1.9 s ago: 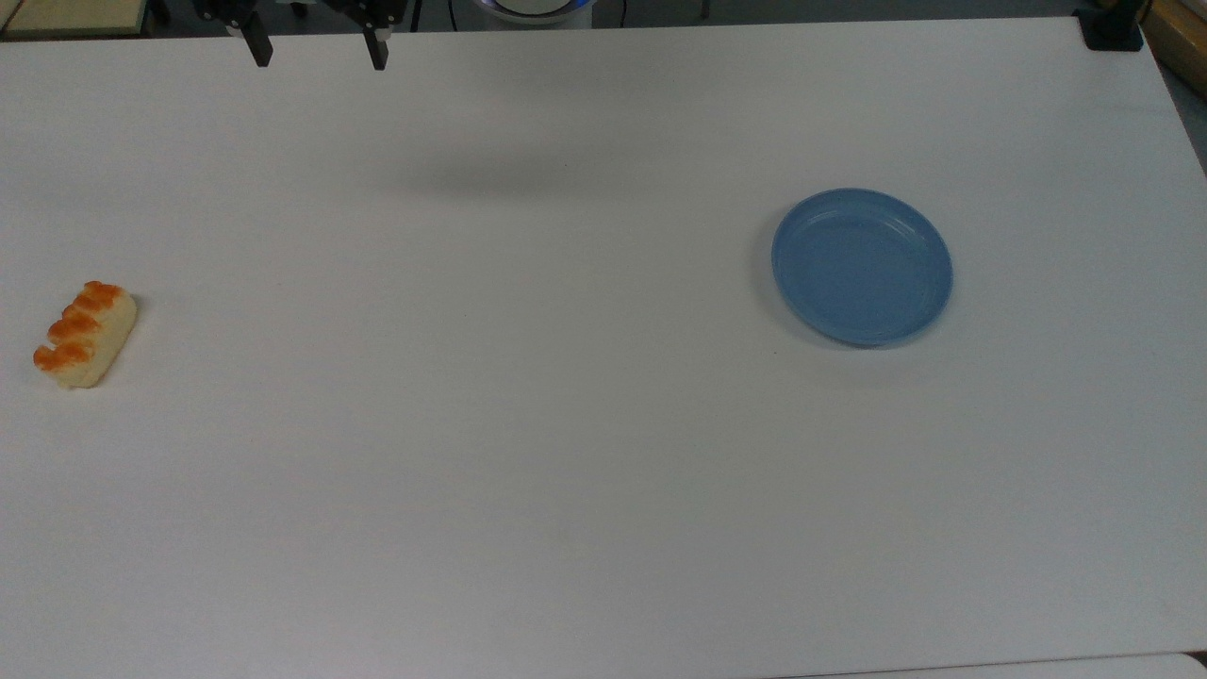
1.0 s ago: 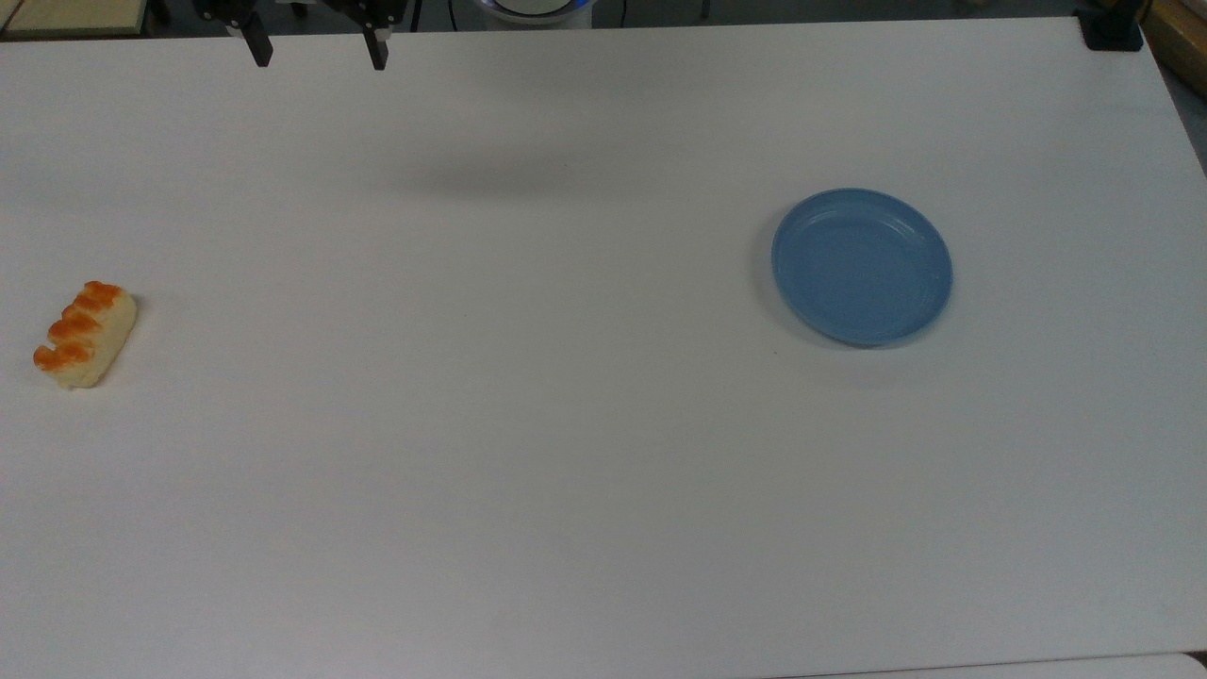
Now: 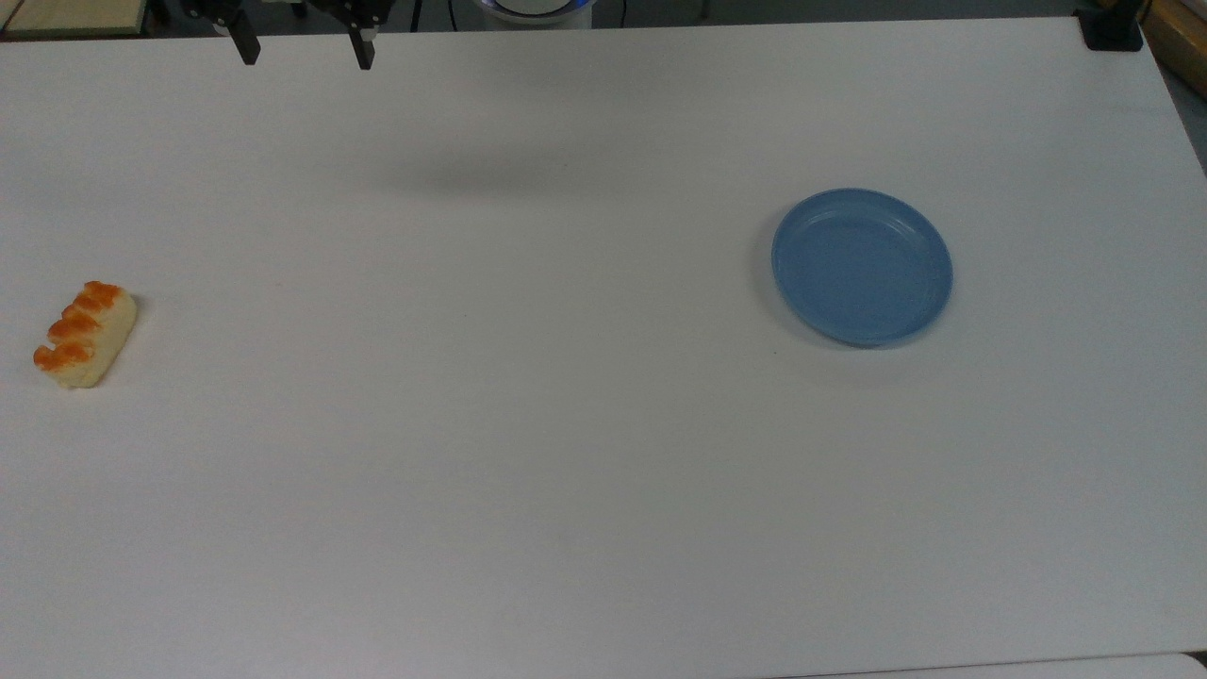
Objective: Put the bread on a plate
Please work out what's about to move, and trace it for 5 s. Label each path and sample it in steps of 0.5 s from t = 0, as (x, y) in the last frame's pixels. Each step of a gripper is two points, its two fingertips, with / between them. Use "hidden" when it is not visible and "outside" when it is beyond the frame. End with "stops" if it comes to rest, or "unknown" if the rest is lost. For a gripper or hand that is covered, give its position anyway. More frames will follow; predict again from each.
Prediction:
gripper: (257, 60)/(361, 66) (268, 62)/(374, 67) (274, 64)/(380, 68) (274, 64)/(379, 68) (242, 53)/(346, 61) (186, 50)/(285, 65) (104, 168)/(174, 207) (61, 242)/(118, 289) (51, 278)/(107, 326) (69, 295)/(124, 339) (82, 311)/(109, 332)

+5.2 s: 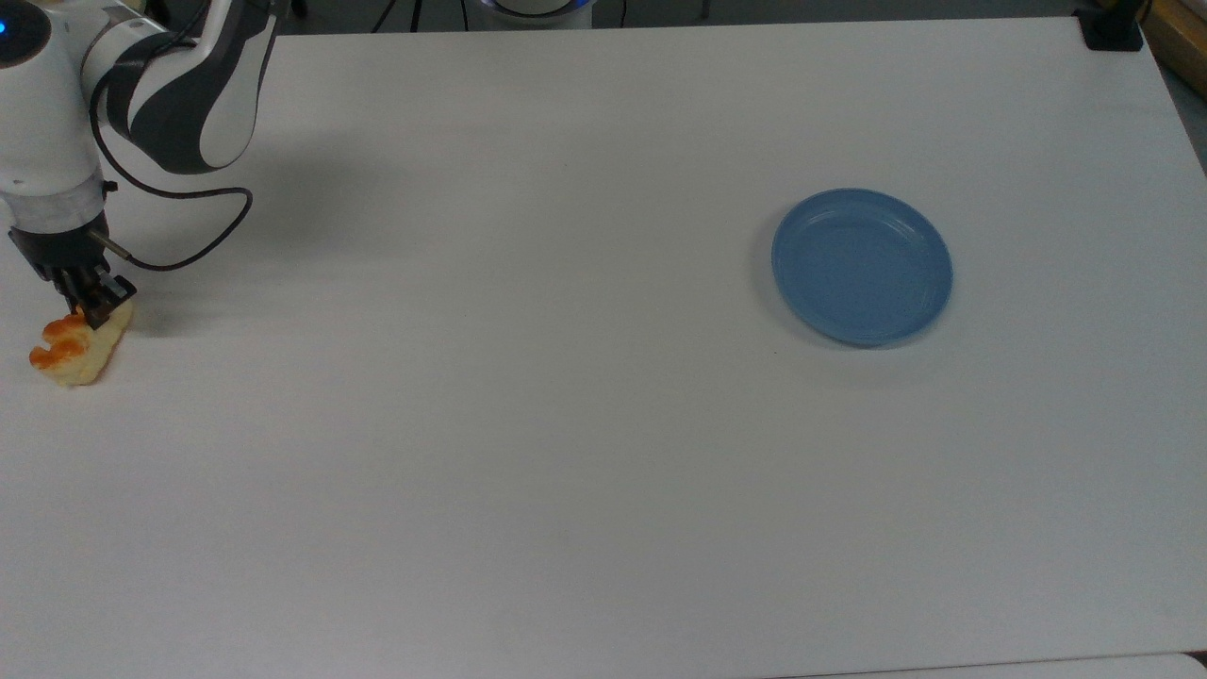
bread roll with golden top: (83, 334) (131, 304) (280, 240) (566, 209) (772, 218) (846, 258) (873, 276) stops
gripper: (87, 316)/(101, 327) (84, 299)/(97, 307) (259, 216)/(277, 222) (539, 188)/(559, 191) (770, 212)/(789, 212) (856, 260)/(872, 259) (889, 280)/(904, 280) (868, 278)/(907, 280) (836, 254)/(923, 260) (683, 145)/(783, 152) (475, 68)/(584, 69)

